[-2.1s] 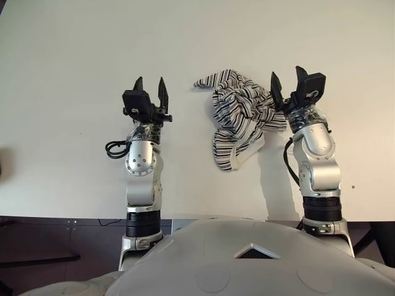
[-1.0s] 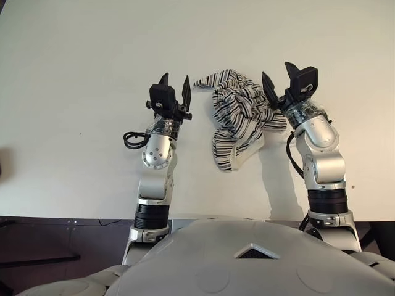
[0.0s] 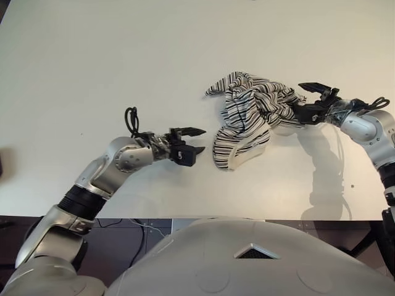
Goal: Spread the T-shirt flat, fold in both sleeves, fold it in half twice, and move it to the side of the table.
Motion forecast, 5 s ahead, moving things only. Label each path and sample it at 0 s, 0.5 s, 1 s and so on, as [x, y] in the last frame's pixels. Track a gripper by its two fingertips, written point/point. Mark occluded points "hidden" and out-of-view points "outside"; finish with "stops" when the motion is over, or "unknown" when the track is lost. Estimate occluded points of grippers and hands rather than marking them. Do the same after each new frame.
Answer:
striped T-shirt: [252, 113] [254, 113] [250, 113] [235, 112] [234, 114] [232, 115] [235, 116] [240, 117] stops
left gripper: [206, 131]/[206, 147] [199, 123]/[205, 140] [212, 120]/[217, 137] [179, 115]/[182, 132] [181, 119]/[183, 137] [182, 124]/[184, 141] [185, 127]/[187, 144] [188, 129]/[192, 146] [190, 138]/[193, 154] [191, 145]/[193, 161] [191, 145]/[193, 160]
right gripper: [291, 106]/[298, 84] [281, 100]/[289, 73] [276, 126]/[277, 102] [302, 123]/[303, 103] [282, 126]/[281, 113] [262, 130]/[259, 122] [261, 126]/[260, 118] [274, 116]/[277, 106] [287, 119]/[291, 102] [294, 128]/[299, 107] [293, 128]/[297, 111]

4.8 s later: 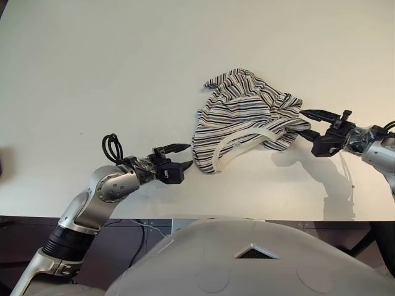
striped T-shirt: [243, 118] [242, 118] [242, 118] [252, 109] [247, 113] [246, 113] [247, 94] [245, 60] [236, 18] [232, 7] [225, 83]
left gripper: [191, 145]/[193, 160] [190, 144]/[193, 159] [188, 141]/[190, 157] [167, 115]/[174, 131] [214, 145]/[215, 162] [223, 148]/[223, 159] [197, 88]/[198, 95] [167, 20]/[169, 22] outside outside [175, 178]/[174, 182]
right gripper: [294, 131]/[299, 112] [292, 123]/[294, 109] [293, 122]/[293, 114] [314, 72]/[313, 64] [298, 113]/[299, 108] [283, 112]/[285, 107] [299, 72]/[301, 66] [311, 40]/[314, 33] outside outside [290, 162]/[290, 157]

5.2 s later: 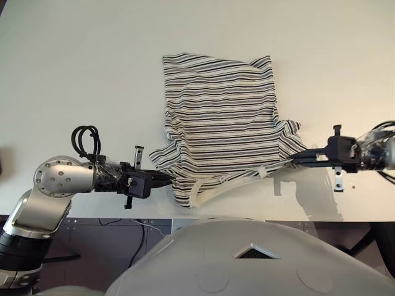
striped T-shirt: [222, 128] [217, 137] [218, 139] [214, 140] [208, 138] [219, 140] [221, 140] [224, 151] [222, 158] [223, 161] [223, 147]
left gripper: [175, 178]/[174, 182] [163, 179]/[162, 185] [159, 150]/[159, 159] [145, 154]/[144, 164] [137, 151]/[136, 161] [157, 162]/[157, 175] [169, 97]/[174, 113] [203, 106]/[203, 117] [206, 118]/[205, 130] [205, 122]/[204, 133] [203, 100]/[203, 111]
right gripper: [290, 162]/[290, 157] [283, 164]/[284, 158] [280, 104]/[284, 93] [266, 60]/[272, 50] [258, 76]/[262, 68] [273, 63]/[277, 53] [264, 130]/[265, 123] [276, 162]/[275, 152] [257, 111]/[258, 100] [253, 131]/[253, 123] [261, 99]/[264, 90]

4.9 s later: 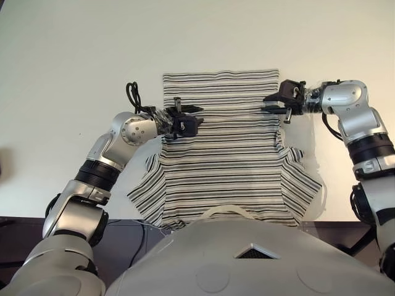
striped T-shirt: [223, 154] [223, 130] [228, 121] [228, 122] [228, 122] [230, 122] stops
left gripper: [204, 109]/[204, 120] [194, 66]/[197, 78] [162, 34]/[172, 48] [129, 157]/[139, 160] [138, 149]/[148, 147] [153, 142]/[159, 141] [174, 137]/[176, 140] [199, 137]/[202, 143] [186, 166]/[188, 173] [184, 173]/[185, 181] [187, 173]/[188, 181]
right gripper: [260, 109]/[262, 100] [266, 69]/[271, 60] [290, 52]/[297, 43] [329, 113]/[339, 109] [331, 96]/[340, 94] [323, 99]/[332, 97] [315, 103]/[324, 101] [310, 105]/[318, 102] [310, 155]/[314, 152] [298, 163]/[301, 160] [282, 157]/[286, 155]

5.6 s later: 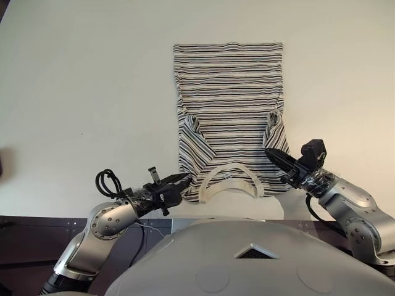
striped T-shirt: [231, 122] [231, 123] [229, 123] [228, 125] [228, 125] [228, 125] [228, 125] [229, 133] [232, 143] [233, 145] [230, 115]
left gripper: [189, 173]/[191, 181] [186, 170]/[189, 176] [179, 176]/[182, 182] [170, 181]/[171, 190] [171, 181]/[173, 190] [183, 181]/[184, 187] [185, 182]/[184, 186] [180, 180]/[180, 184] [174, 177]/[174, 183] [172, 159]/[172, 165] [183, 76]/[185, 83]
right gripper: [264, 150]/[267, 148] [268, 144]/[272, 139] [279, 162]/[282, 157] [291, 180]/[296, 169] [302, 181]/[308, 166] [299, 181]/[304, 164] [293, 187]/[292, 165] [302, 186]/[300, 169] [314, 183]/[313, 173] [316, 164]/[316, 158] [277, 79]/[281, 72]

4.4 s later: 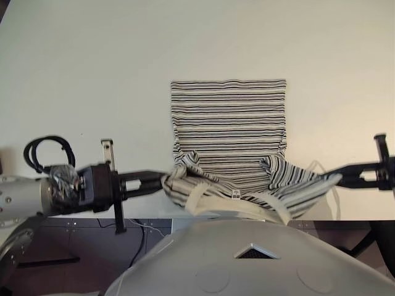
striped T-shirt: [233, 151] [230, 121] [226, 104] [220, 95] [219, 94] [219, 95] [211, 113] [206, 119] [214, 113] stops
left gripper: [170, 175]/[170, 182] [181, 93]/[182, 99] [174, 81]/[175, 86] [173, 70]/[172, 76] [183, 47]/[185, 61] [196, 22]/[201, 45] [192, 79]/[197, 100] [173, 95]/[177, 112] [183, 81]/[188, 99] [163, 129]/[164, 150] [176, 138]/[175, 159]
right gripper: [323, 181]/[323, 176] [285, 96]/[288, 89] [280, 71]/[284, 64] [266, 64]/[271, 54] [265, 67]/[268, 57] [268, 73]/[269, 63] [263, 129]/[261, 119] [232, 114]/[230, 102] [236, 97]/[238, 86] [261, 133]/[263, 121] [264, 142]/[265, 130]

